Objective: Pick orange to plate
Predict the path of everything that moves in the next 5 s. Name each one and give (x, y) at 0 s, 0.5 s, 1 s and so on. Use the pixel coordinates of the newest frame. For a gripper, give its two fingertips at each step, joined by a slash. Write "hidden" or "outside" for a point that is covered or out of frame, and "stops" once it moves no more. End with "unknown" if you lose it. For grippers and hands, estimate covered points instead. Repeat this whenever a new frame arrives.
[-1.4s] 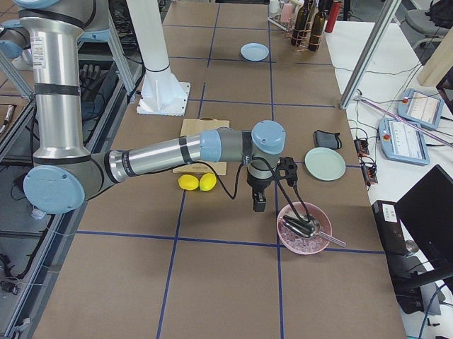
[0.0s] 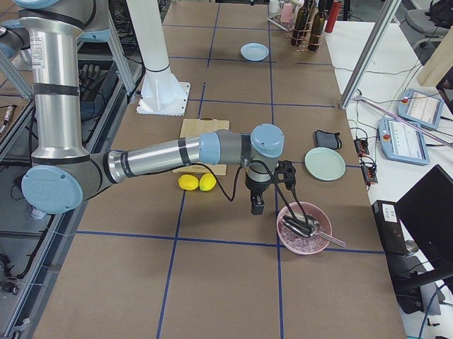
light blue plate: (255, 52) (255, 52) (255, 52) (255, 52) (253, 52) (250, 64) (248, 79) (246, 90) (245, 96) (244, 101) (244, 101)
robot's left gripper: (255, 2)/(251, 6) (253, 24)/(251, 29) (253, 36)/(252, 42) (251, 42)/(250, 47) (251, 46)/(250, 49) (253, 50)/(253, 50) (252, 64)/(252, 64) (244, 87)/(244, 87) (244, 91)/(244, 91) (245, 84)/(245, 87) (245, 81)/(245, 84)
robot's right gripper: (251, 188)/(255, 212) (250, 188)/(254, 211) (250, 187)/(252, 210) (249, 187)/(252, 210) (249, 187)/(252, 210) (249, 186)/(252, 210) (250, 182)/(254, 205) (249, 179)/(255, 201) (248, 175)/(253, 197) (249, 160)/(252, 181) (252, 152)/(251, 169)

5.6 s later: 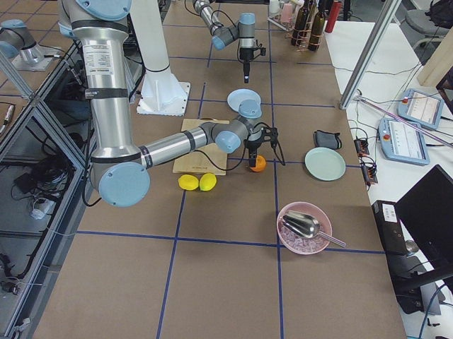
orange: (258, 163) (258, 163) (258, 163) (259, 158) (259, 149) (253, 112) (248, 97) (246, 98) stops
robot's left gripper: (245, 81)/(245, 84) (245, 81)/(245, 84) (246, 81)/(246, 84) (246, 80)/(246, 83) (245, 70)/(245, 71) (249, 56)/(248, 57) (249, 50)/(248, 52) (249, 50)/(248, 52) (249, 49)/(248, 51) (256, 37)/(253, 40) (264, 12)/(258, 18)
robot's right gripper: (257, 151)/(256, 166) (257, 153)/(257, 168) (257, 156)/(256, 171) (257, 157)/(257, 169) (261, 126)/(261, 138) (251, 96)/(249, 107) (248, 91)/(247, 102) (246, 94)/(245, 104) (247, 88)/(245, 101) (252, 95)/(249, 111) (256, 153)/(260, 172)

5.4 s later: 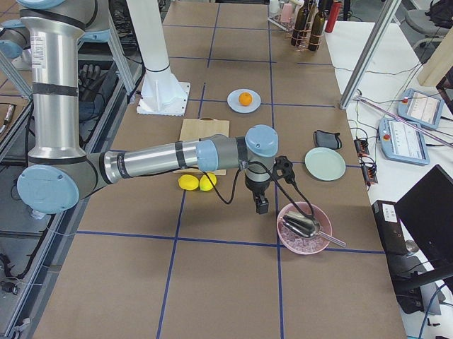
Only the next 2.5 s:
robot's left gripper: outside outside outside outside/(244, 0) outside outside/(250, 0)
robot's right gripper: (252, 188)/(259, 210) (245, 198)/(252, 222) (245, 200)/(251, 224) (246, 201)/(252, 225) (245, 199)/(251, 223) (245, 197)/(251, 221)

